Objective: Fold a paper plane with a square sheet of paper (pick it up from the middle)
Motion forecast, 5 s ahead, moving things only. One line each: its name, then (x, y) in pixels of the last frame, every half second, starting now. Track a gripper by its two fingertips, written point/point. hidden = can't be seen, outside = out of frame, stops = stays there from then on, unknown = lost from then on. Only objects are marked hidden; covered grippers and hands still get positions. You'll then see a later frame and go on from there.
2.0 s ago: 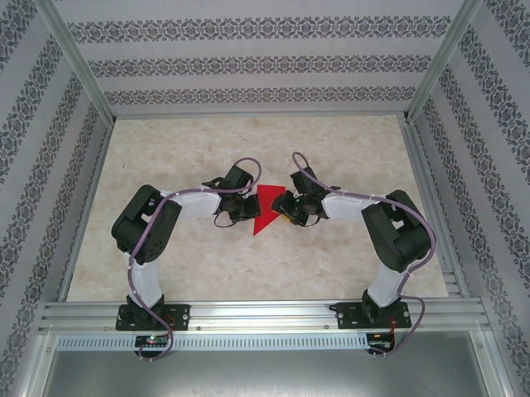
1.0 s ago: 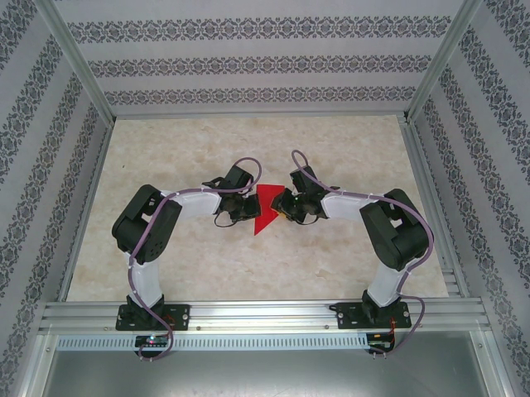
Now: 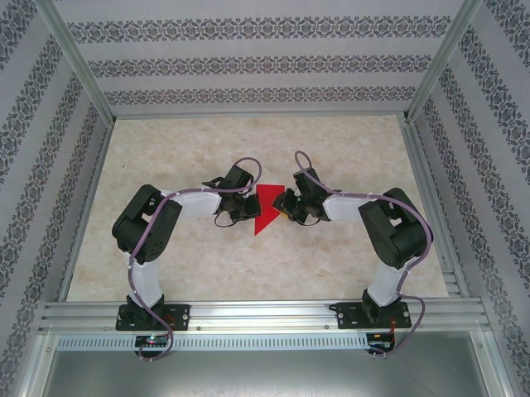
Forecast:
red folded paper: (268, 204) (268, 204) (268, 204) (277, 203) (282, 209) stops
robot's left gripper: (257, 215)/(257, 215) (257, 215)/(257, 215) (256, 215)/(259, 214) (246, 207)/(259, 206) (254, 209)/(269, 216) (266, 215)/(275, 227) (268, 219)/(272, 225) (270, 221)/(271, 222) stops
robot's right gripper: (274, 207)/(279, 212) (268, 211)/(273, 215) (274, 207)/(276, 208) (282, 201)/(282, 201) (287, 206)/(287, 206) (285, 207)/(285, 207) (285, 208)/(285, 208) (286, 197)/(294, 207) (285, 205)/(292, 211) (281, 209)/(287, 214) (280, 211)/(287, 216)

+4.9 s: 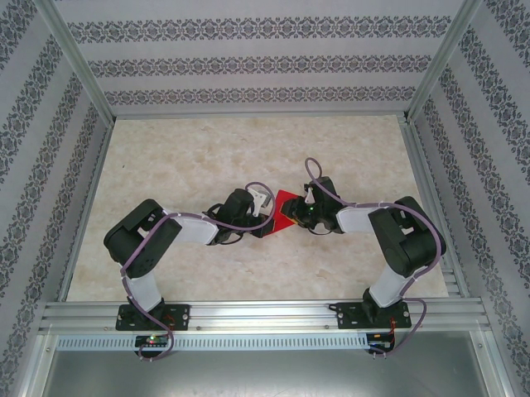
robot's left gripper: (271, 223)/(273, 224) (261, 215)/(269, 215) (258, 214)/(264, 214) (262, 217)/(264, 216) (269, 217)/(269, 217) (270, 218)/(270, 217) (270, 218)/(270, 218) (269, 219)/(270, 218) (268, 209)/(269, 209) (269, 213)/(270, 212) (268, 217)/(269, 217)

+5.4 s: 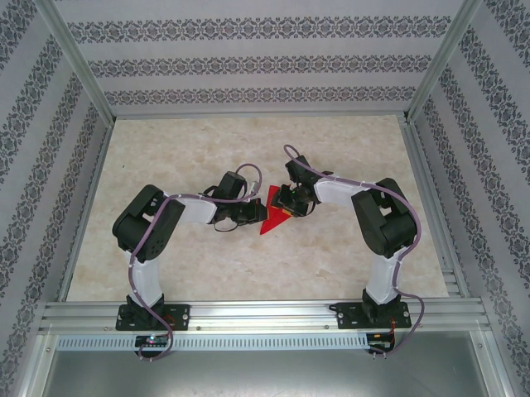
robot's left gripper: (268, 218)/(268, 218) (267, 218)/(268, 217) (263, 210)/(264, 209) (265, 215)/(266, 214) (268, 213)/(269, 213) (268, 214)/(269, 214) (268, 215)/(268, 215) (268, 216)/(268, 216) (268, 216)/(268, 216) (266, 215)/(269, 214) (267, 208)/(270, 207)
robot's right gripper: (274, 210)/(284, 215) (275, 210)/(284, 215) (275, 211)/(284, 215) (273, 211)/(284, 215) (274, 211)/(284, 216) (274, 211)/(284, 216) (274, 211)/(284, 215) (279, 208)/(289, 212) (273, 207)/(275, 208) stops

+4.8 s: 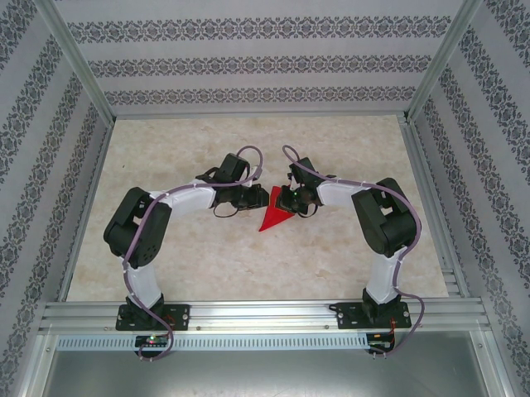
robot's left gripper: (266, 204)/(269, 204) (269, 216)/(271, 216) stops
robot's right gripper: (277, 207)/(279, 208) (277, 207)/(278, 207) (275, 204)/(279, 206) (282, 200)/(294, 204) (278, 202)/(292, 205) (280, 203)/(294, 205) (282, 204)/(294, 206) (282, 204)/(295, 206) (283, 204)/(294, 206) (282, 197)/(293, 200) (276, 202)/(276, 202)

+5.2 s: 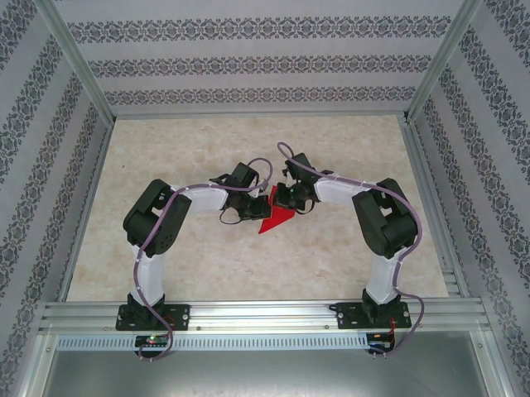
robot's left gripper: (269, 217)/(270, 217) (269, 217)/(269, 217) (269, 218)/(269, 218) (269, 217)/(269, 217) (269, 218)/(269, 218) (269, 217)/(269, 217) (269, 217)/(269, 217) (272, 205)/(274, 205) (270, 220)/(271, 219) (272, 224)/(273, 223) (267, 226)/(269, 226)
robot's right gripper: (274, 205)/(274, 205) (276, 208)/(276, 208) (287, 197)/(287, 197) (275, 203)/(275, 203) (295, 188)/(295, 188) (281, 189)/(281, 189) (277, 205)/(277, 205) stops

